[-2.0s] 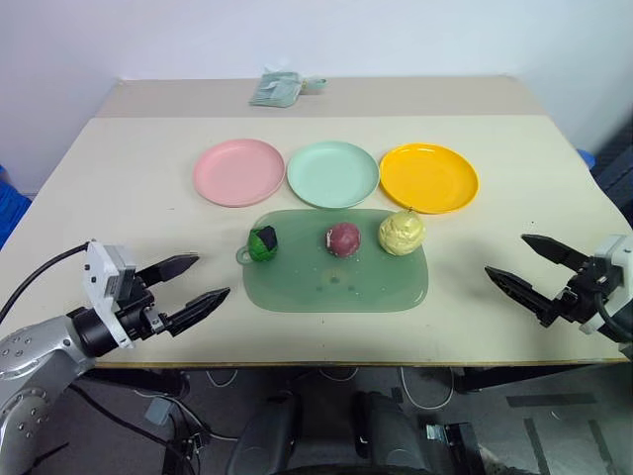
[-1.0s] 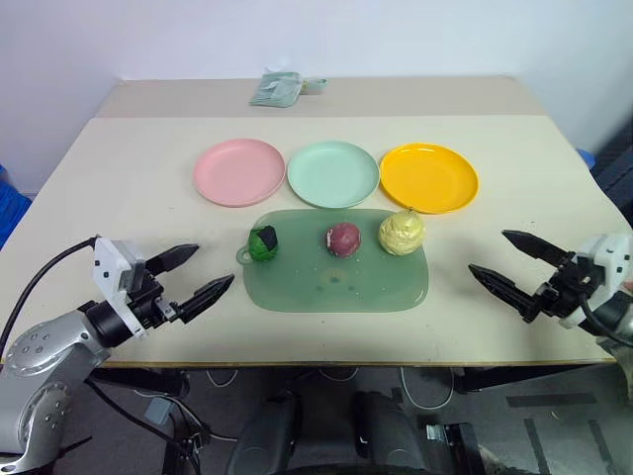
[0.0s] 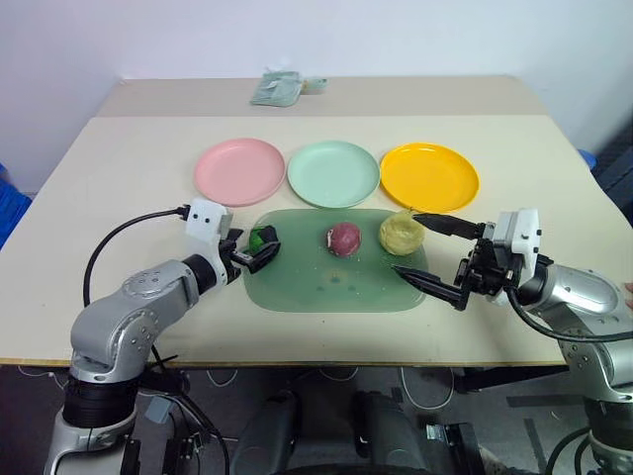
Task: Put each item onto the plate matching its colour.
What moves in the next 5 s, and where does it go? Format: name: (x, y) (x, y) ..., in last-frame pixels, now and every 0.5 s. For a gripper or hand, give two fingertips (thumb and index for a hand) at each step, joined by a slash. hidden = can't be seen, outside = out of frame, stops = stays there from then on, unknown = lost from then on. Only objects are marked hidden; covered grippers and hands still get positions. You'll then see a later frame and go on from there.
green fruit with black patch: (262, 243) (263, 242) (264, 209) (310, 155) (325, 171) (327, 183) stops
left gripper: (243, 231)/(280, 243) (249, 238)/(281, 249) (251, 203)/(282, 211) (299, 155)/(324, 160) (313, 169)/(339, 174) (305, 175)/(340, 189) (268, 211)/(294, 242) (308, 219)/(324, 255) (337, 223)/(351, 257) (350, 223)/(362, 252) (349, 221)/(363, 251)
right gripper: (412, 216)/(391, 265) (408, 224)/(388, 274) (412, 223)/(390, 272) (429, 184)/(392, 228) (442, 192)/(398, 224) (439, 190)/(394, 221) (422, 190)/(380, 223) (465, 247)/(418, 279) (509, 275)/(454, 310) (506, 261)/(450, 297) (486, 249)/(434, 285)

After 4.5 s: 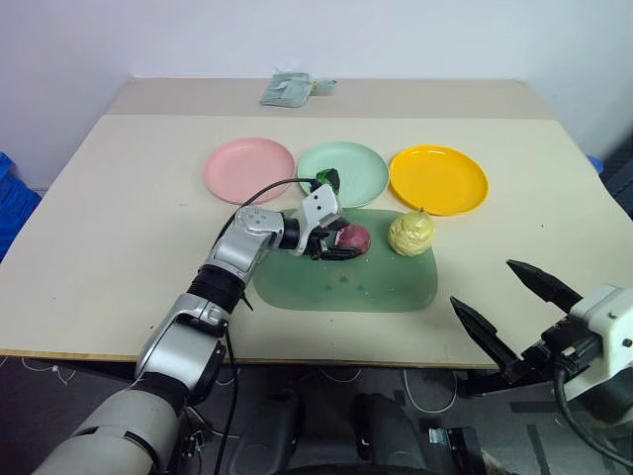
round reddish-purple fruit: (353, 240) (353, 242) (353, 244) (355, 242) (314, 213) (274, 183) (247, 171) (246, 177) (245, 183) stops
left gripper: (350, 223)/(362, 252) (349, 221)/(363, 251) (348, 219)/(364, 250) (351, 223)/(367, 252) (306, 199)/(329, 217) (261, 175)/(290, 182) (233, 170)/(264, 173) (236, 193)/(263, 211) (239, 217)/(262, 249) (240, 246)/(255, 295) (238, 269)/(248, 327)
right gripper: (506, 261)/(450, 297) (486, 249)/(434, 285) (466, 237)/(418, 274) (450, 228)/(405, 264) (447, 223)/(401, 261) (443, 218)/(398, 257) (434, 211)/(391, 252) (425, 205)/(387, 243) (417, 199)/(384, 235) (412, 195)/(383, 229) (408, 203)/(382, 234)

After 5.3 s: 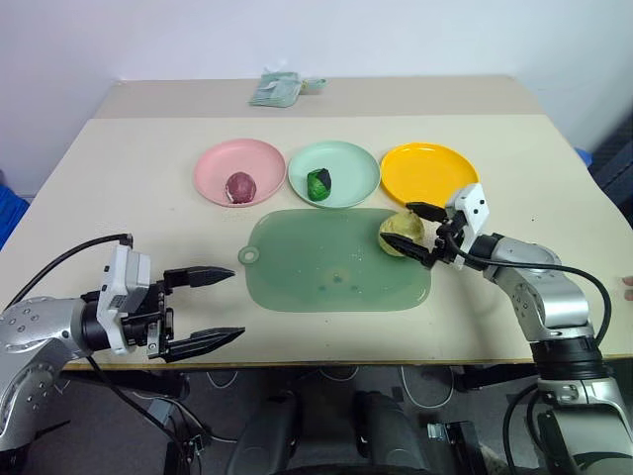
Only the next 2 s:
round reddish-purple fruit: (240, 187) (239, 187) (235, 188) (230, 189) (228, 190)
yellow pear: (402, 234) (395, 238) (408, 213) (421, 188) (428, 173)
left gripper: (235, 273)/(245, 330) (234, 274)/(245, 331) (236, 268)/(251, 322) (237, 262)/(257, 313) (235, 253)/(262, 301)
right gripper: (405, 205)/(379, 234) (397, 210)/(382, 228) (411, 188)/(390, 201) (425, 166)/(399, 175) (438, 146)/(408, 152)
human hand: (624, 295)/(622, 279) (625, 296)/(623, 280) (621, 292)/(619, 275) (617, 288)/(614, 271) (616, 286)/(613, 269)

